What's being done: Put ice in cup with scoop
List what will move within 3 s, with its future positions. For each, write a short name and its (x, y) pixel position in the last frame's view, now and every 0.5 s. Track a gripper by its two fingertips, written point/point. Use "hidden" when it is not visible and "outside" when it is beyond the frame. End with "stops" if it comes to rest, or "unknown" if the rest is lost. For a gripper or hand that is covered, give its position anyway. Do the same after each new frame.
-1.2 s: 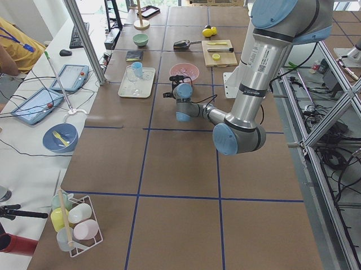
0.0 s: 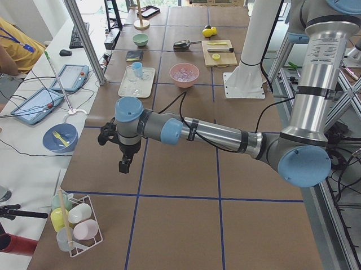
robot's left gripper: (125, 166)/(134, 149) (145, 202)/(148, 180) (155, 209)/(156, 187) (154, 208)/(156, 186) (154, 204)/(157, 183) stops

